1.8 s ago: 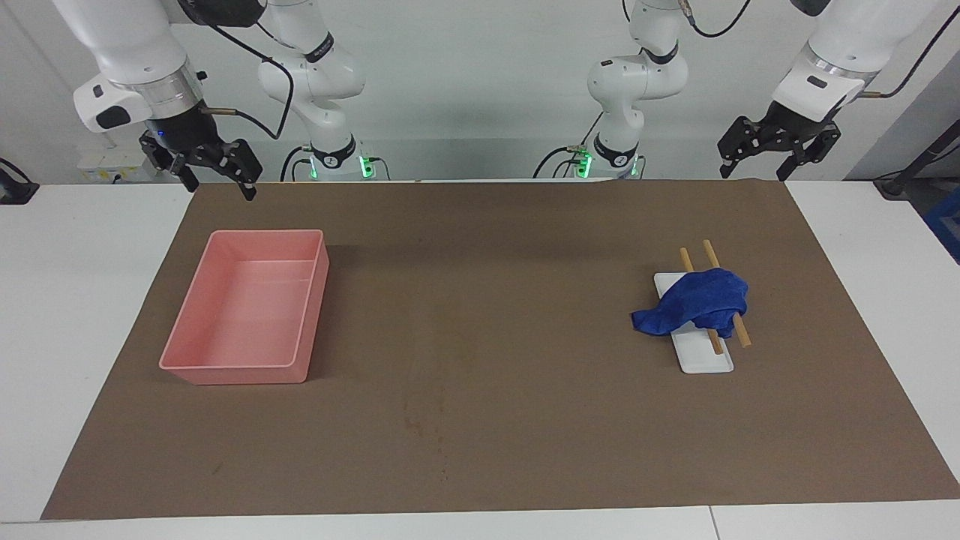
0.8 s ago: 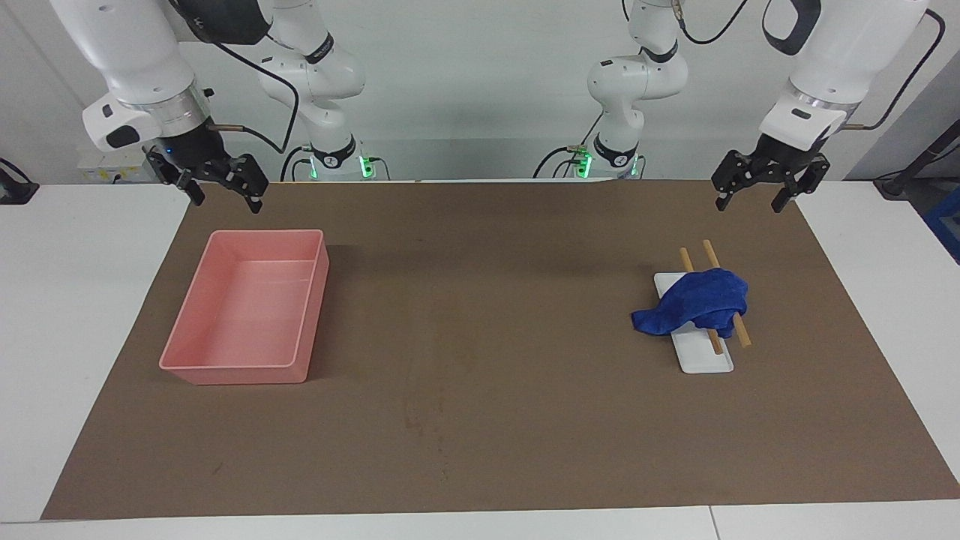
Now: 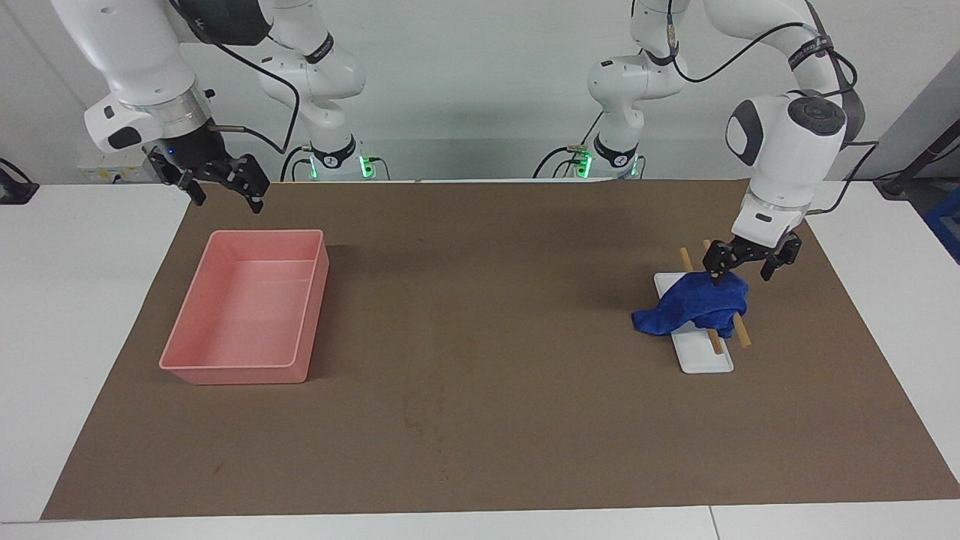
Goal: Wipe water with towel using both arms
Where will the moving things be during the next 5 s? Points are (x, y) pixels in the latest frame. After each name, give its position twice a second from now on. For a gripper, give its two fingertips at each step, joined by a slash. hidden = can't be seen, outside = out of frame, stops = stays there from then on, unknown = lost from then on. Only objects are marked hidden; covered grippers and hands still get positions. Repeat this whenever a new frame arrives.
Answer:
blue towel: (698, 301) (698, 302) (697, 304) (696, 305) (696, 306) (698, 306) (702, 303) (695, 281) (653, 258) (592, 253) (551, 256)
robot's left gripper: (719, 284)/(765, 278) (716, 301)/(760, 292) (717, 307)/(758, 297) (728, 308)/(742, 304) (728, 307)/(742, 304) (729, 306)/(743, 303) (736, 302)/(743, 300) (730, 279)/(736, 277) (689, 251)/(690, 247) (630, 243)/(627, 237) (595, 240)/(589, 234)
robot's right gripper: (203, 202)/(257, 209) (204, 202)/(257, 209) (204, 202)/(257, 209) (203, 202)/(256, 209) (202, 201)/(255, 208) (202, 200)/(255, 208) (203, 200)/(255, 208) (203, 201)/(255, 208) (218, 200)/(271, 205) (293, 185)/(346, 172) (357, 185)/(405, 157)

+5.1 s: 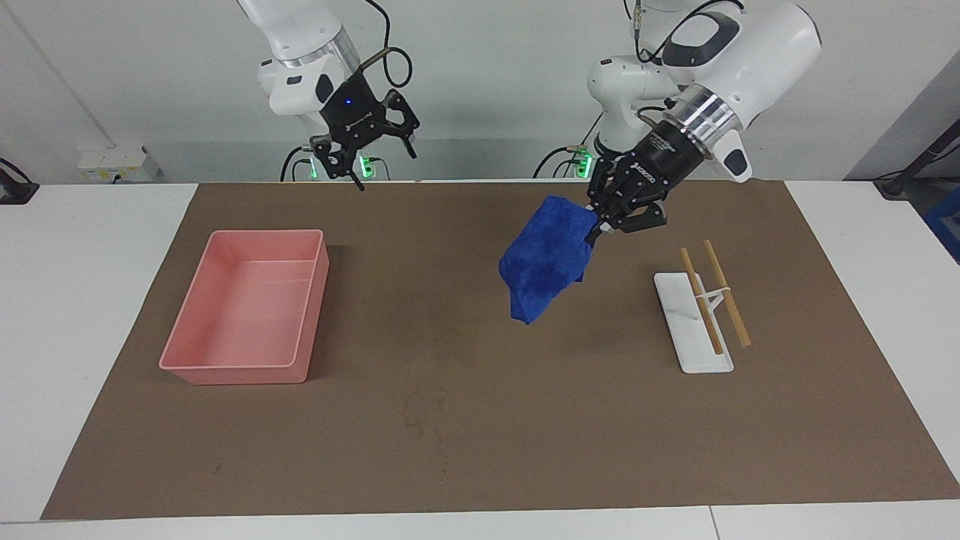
blue towel: (546, 256) (497, 248) (481, 229) (472, 209) (467, 205) (464, 204) (458, 208) (442, 222) (434, 244) (446, 261) (459, 274)
robot's left gripper: (587, 240)/(581, 233) (529, 230)/(524, 224) (508, 204)/(506, 197) (500, 192)/(498, 185) (484, 194)/(481, 188) (485, 194)/(482, 187) (499, 200)/(486, 175) (567, 229)/(544, 195) (638, 251)/(633, 228) (673, 246)/(702, 233) (703, 222)/(753, 218)
robot's right gripper: (364, 187)/(411, 158) (409, 193)/(440, 156) (431, 195)/(449, 155) (430, 219)/(448, 180) (477, 212)/(491, 173) (478, 210)/(484, 195) (475, 211)/(480, 200) (453, 228)/(460, 219) (430, 254)/(439, 247) (450, 272)/(460, 268) (454, 285)/(464, 282)

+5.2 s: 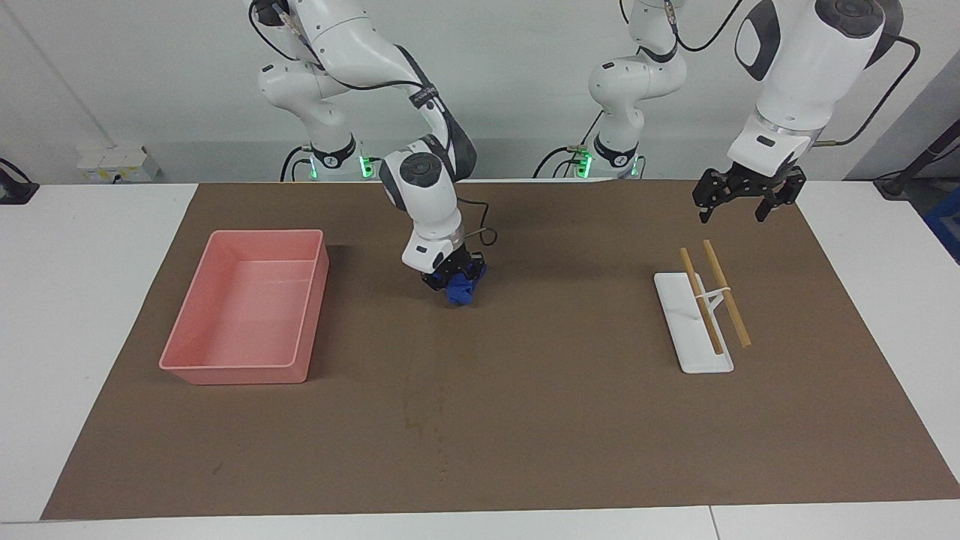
blue towel: (463, 280) (456, 296) (452, 307) (452, 321) (454, 336) (448, 351) (428, 313) (372, 269) (288, 264) (264, 289) (269, 303)
robot's left gripper: (707, 219)/(759, 217) (711, 214)/(764, 216) (705, 207)/(757, 211) (710, 199)/(762, 202) stops
robot's right gripper: (455, 294)/(465, 291) (445, 310)/(455, 308) (442, 323)/(452, 321) (441, 337)/(452, 335) (445, 354)/(456, 351) (439, 369)/(450, 366) (423, 329)/(435, 325) (362, 279)/(374, 277) (273, 276)/(286, 276) (252, 303)/(263, 304) (248, 302)/(268, 305)

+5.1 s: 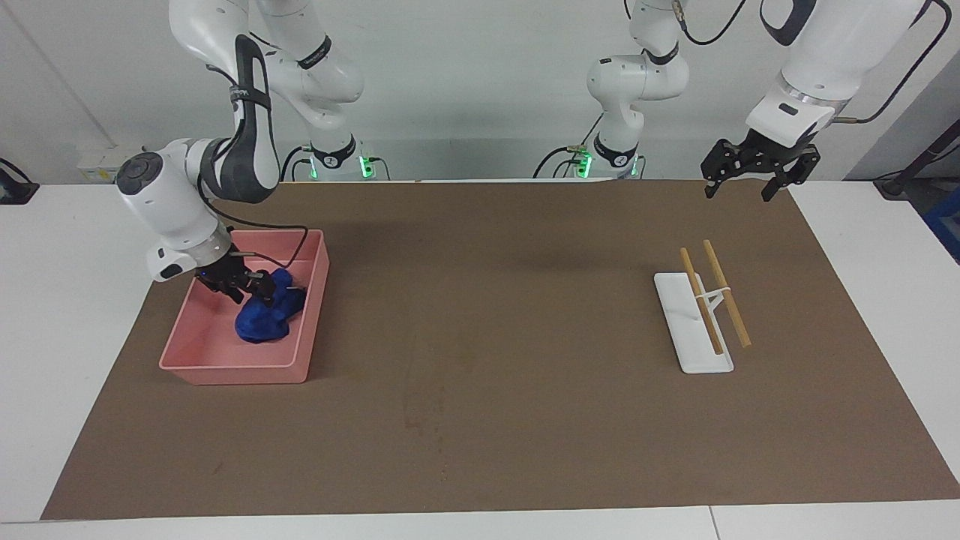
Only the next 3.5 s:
robot's right gripper: (242, 301)/(270, 304) (221, 262)/(266, 267) (257, 225)/(309, 233) (231, 183)/(285, 191) (222, 176)/(275, 185) (218, 184)/(272, 193) stops

